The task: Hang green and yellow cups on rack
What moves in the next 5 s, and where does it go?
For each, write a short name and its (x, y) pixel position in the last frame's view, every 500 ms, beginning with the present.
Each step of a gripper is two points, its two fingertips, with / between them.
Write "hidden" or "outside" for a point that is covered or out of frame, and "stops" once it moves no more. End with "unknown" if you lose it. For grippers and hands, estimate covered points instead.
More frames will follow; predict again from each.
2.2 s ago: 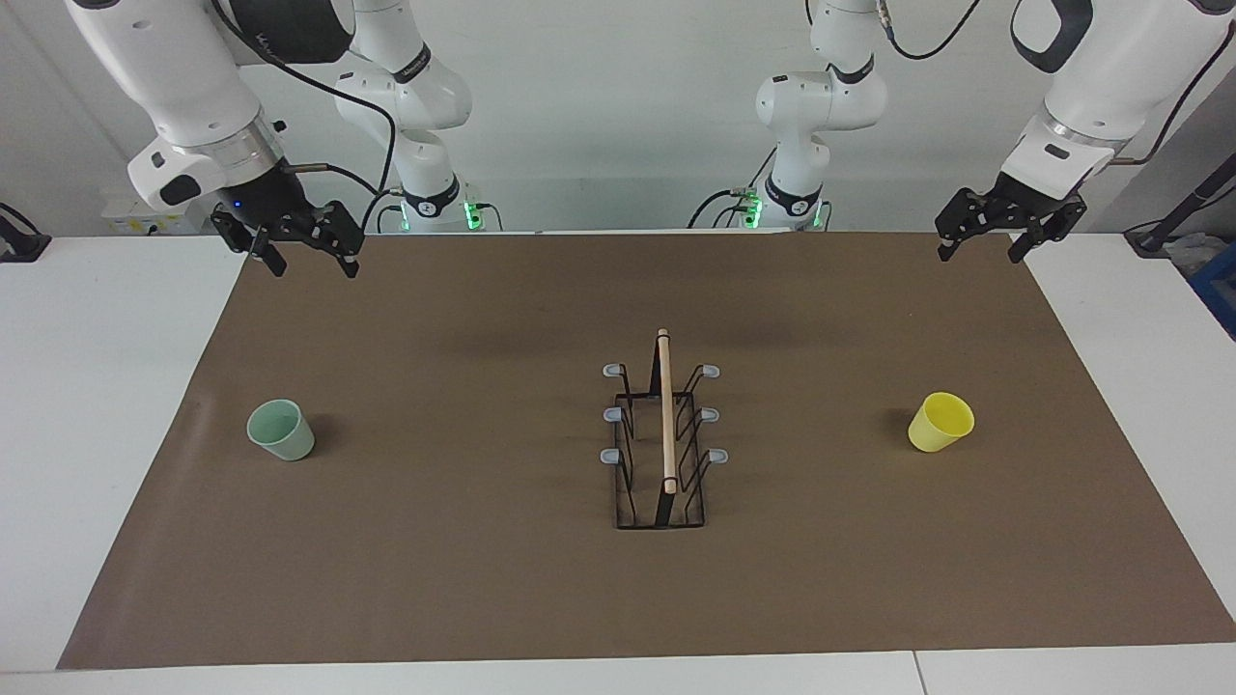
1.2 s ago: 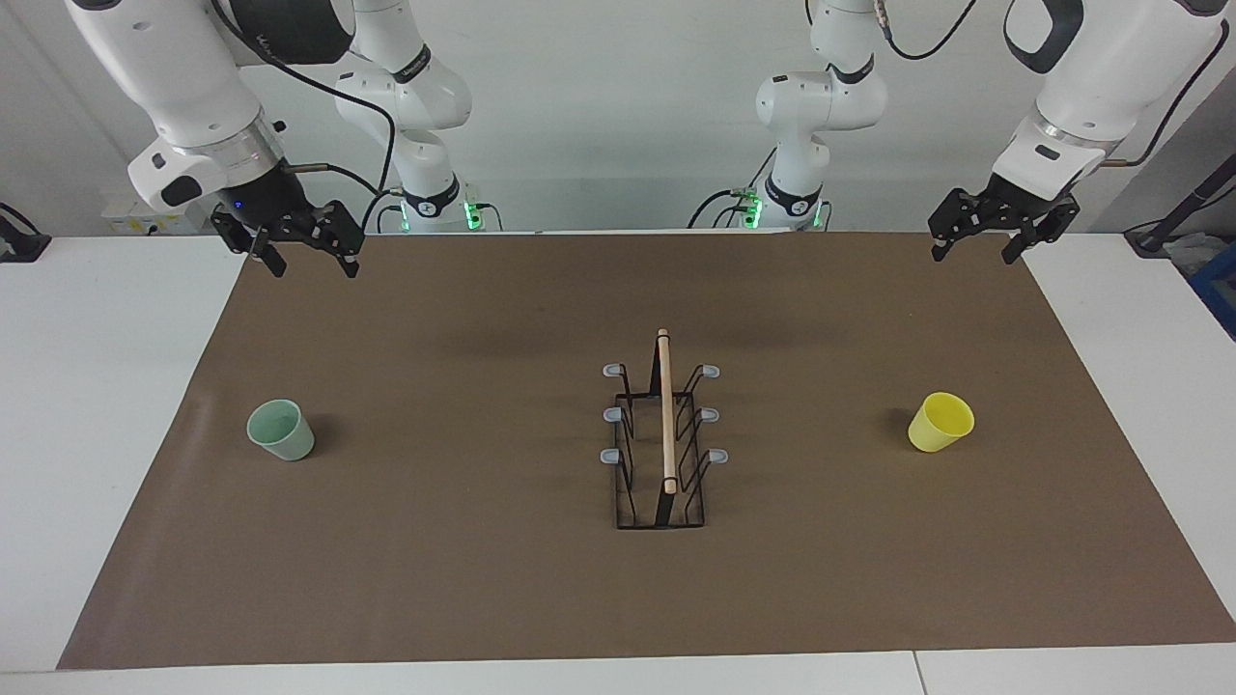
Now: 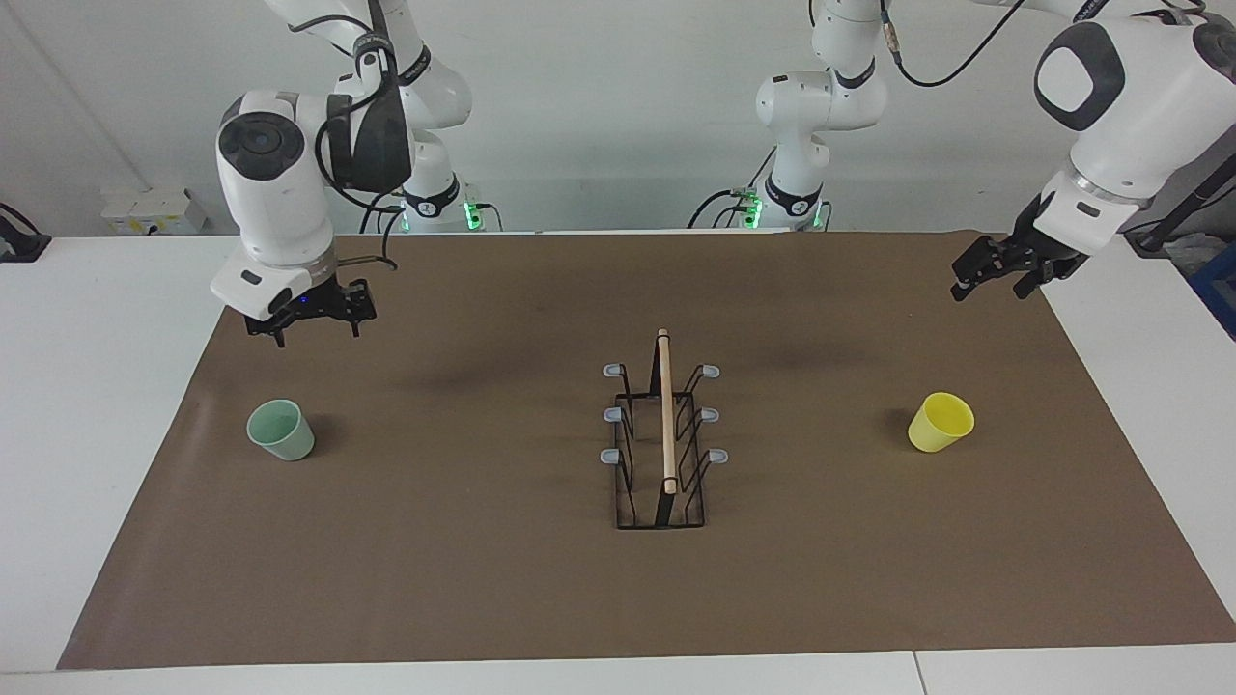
robot's left gripper: (960, 295)/(1019, 292) (985, 338)/(1022, 321) (1004, 382)/(1013, 348) (1036, 437)/(1026, 393) (1047, 460)/(1012, 411) (1022, 454)/(986, 406) (994, 442)/(954, 399) (966, 452)/(922, 413) (961, 449)/(915, 412) (950, 454)/(903, 418) (936, 458)/(894, 427)
robot's right gripper: (282, 340)/(351, 332) (269, 362)/(327, 338) (261, 367)/(303, 331) (260, 394)/(279, 348) (291, 429)/(297, 380) (310, 446)/(315, 400) (325, 460)/(330, 416) (312, 469)/(311, 425) stops

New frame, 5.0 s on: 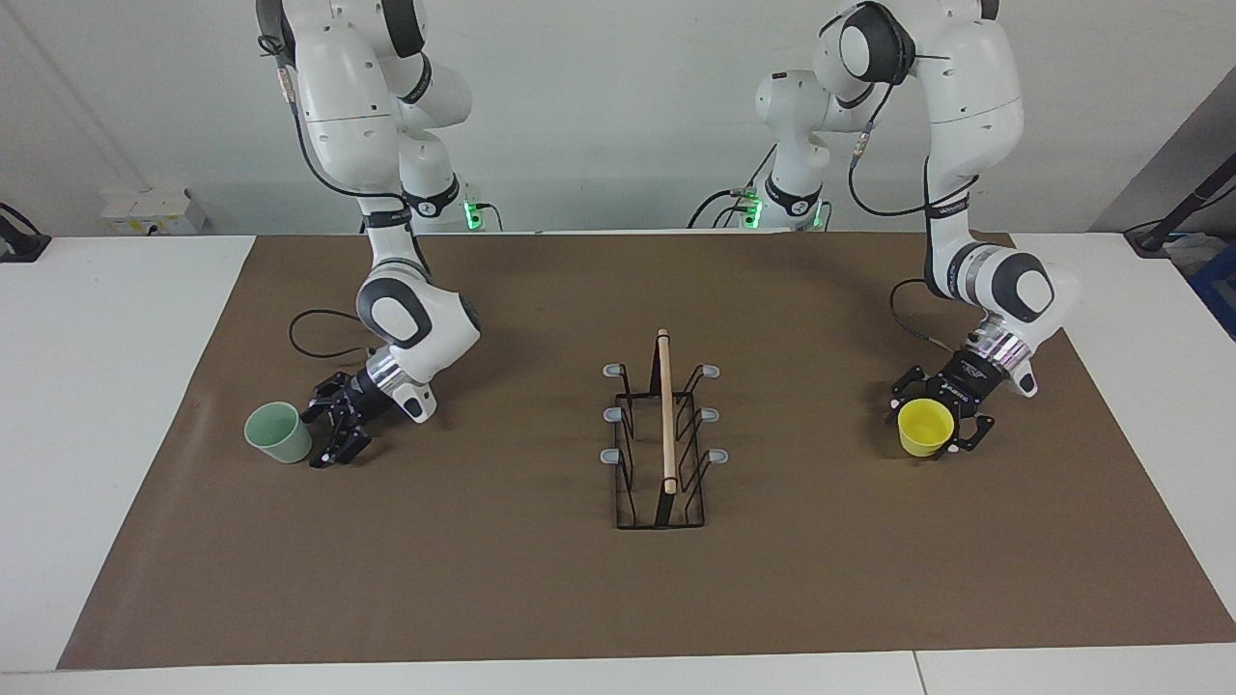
green cup: (278, 432) (278, 432) (276, 430) (272, 427) (268, 424) (270, 422) (285, 409) (321, 386) (372, 367) (404, 341) (422, 318)
yellow cup: (925, 427) (942, 425) (968, 421) (994, 409) (910, 365) (832, 350) (781, 366) (743, 376) (716, 369) (709, 366) (706, 380)
robot's left gripper: (936, 459)/(892, 425) (958, 459)/(920, 434) (1015, 471)/(970, 447) (1012, 441)/(971, 419) (898, 393)/(890, 374) (800, 374)/(824, 361) (756, 393)/(791, 393) (715, 393)/(749, 400) (690, 384)/(724, 391) (686, 384)/(718, 388) (683, 366)/(731, 366)
robot's right gripper: (312, 465)/(303, 424) (311, 464)/(301, 423) (293, 462)/(286, 420) (282, 461)/(277, 420) (270, 458)/(266, 429) (272, 459)/(269, 430) (286, 442)/(292, 412) (334, 419)/(349, 389) (383, 395)/(405, 365) (421, 361)/(446, 328) (443, 339)/(469, 305)

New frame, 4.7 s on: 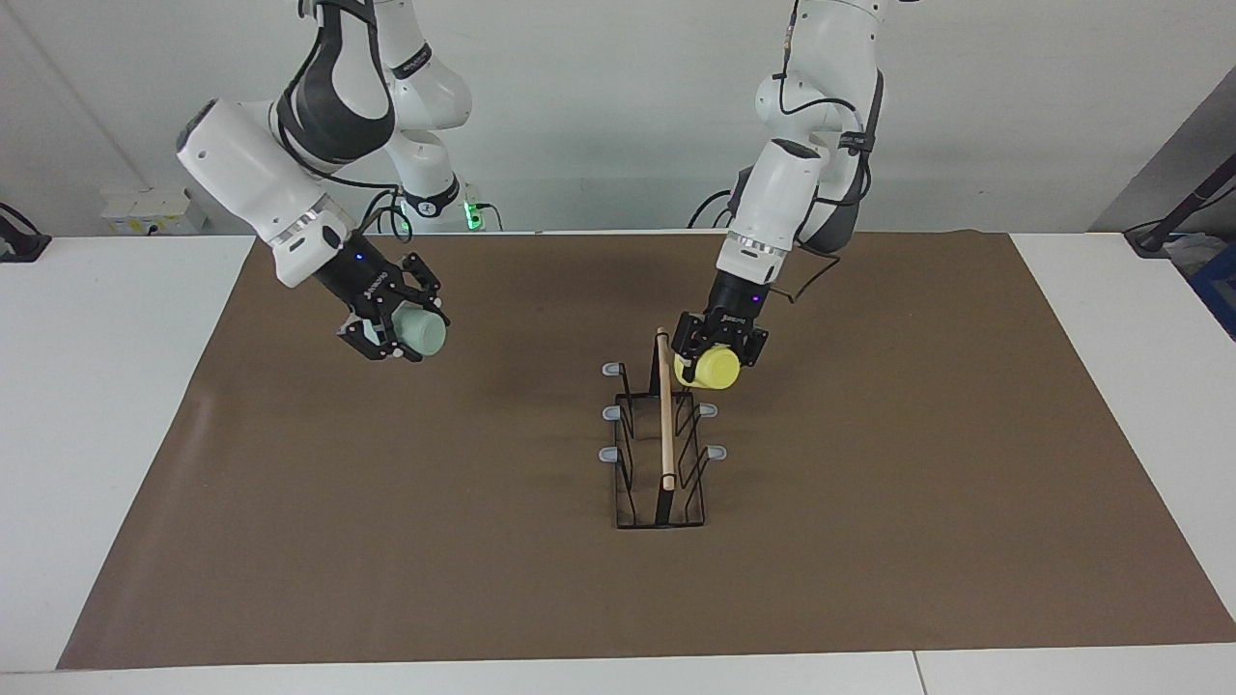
green cup: (413, 330) (447, 312) (557, 304) (590, 331) (611, 342) (621, 366) (624, 379) (622, 383) stops
robot's left gripper: (687, 382)/(723, 386) (696, 361)/(745, 358) (797, 354)/(852, 354) (899, 326)/(969, 330) (938, 283)/(1011, 289) (936, 263)/(1008, 270) (939, 263)/(1011, 269) (940, 258)/(1010, 265) (939, 255)/(1007, 262) stops
robot's right gripper: (425, 352)/(449, 318) (460, 330)/(487, 295) (570, 325)/(596, 292) (597, 354)/(623, 323) (623, 364)/(648, 332) (632, 391)/(654, 361) (631, 402)/(653, 371) (625, 406)/(650, 372) (620, 411)/(650, 369) (605, 413)/(637, 372) (586, 398)/(622, 358)

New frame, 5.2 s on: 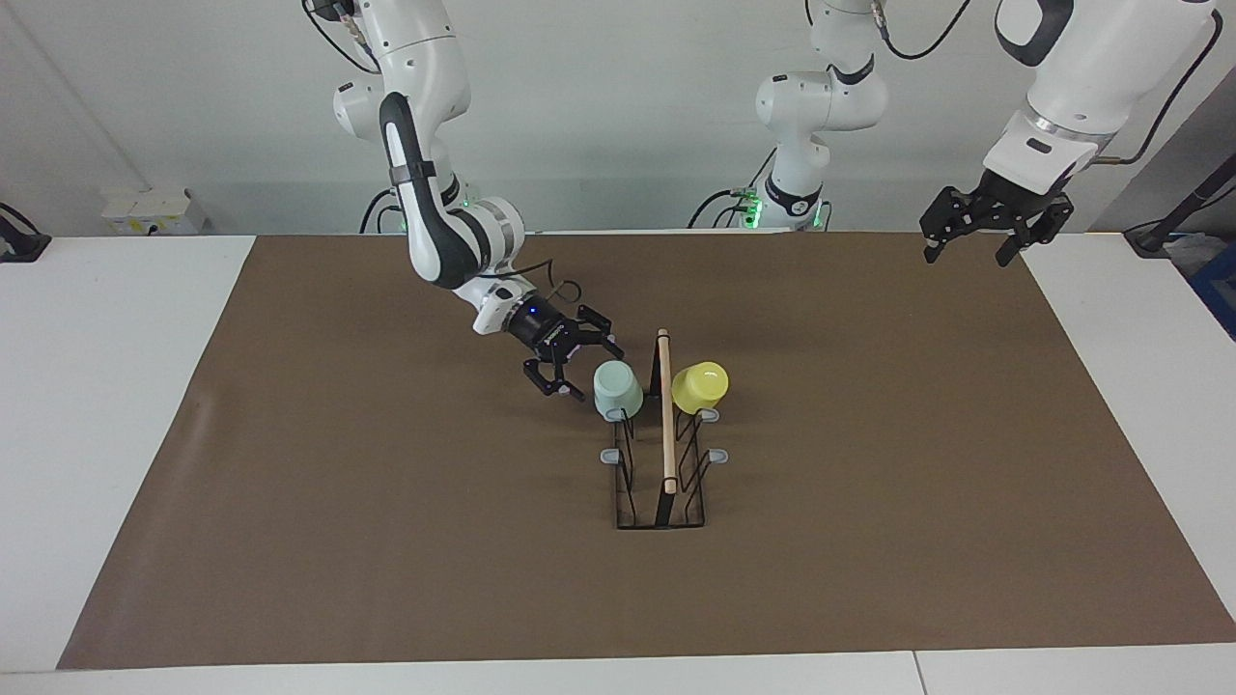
robot's right gripper: (584, 394)/(619, 355) (553, 375)/(592, 341) (522, 351)/(565, 324) (475, 367)/(514, 348) (396, 405)/(422, 389) (344, 387)/(371, 345) (338, 362)/(378, 313) (311, 305)/(367, 266) (295, 245)/(359, 218) (283, 274)/(351, 256) (278, 272)/(347, 264)

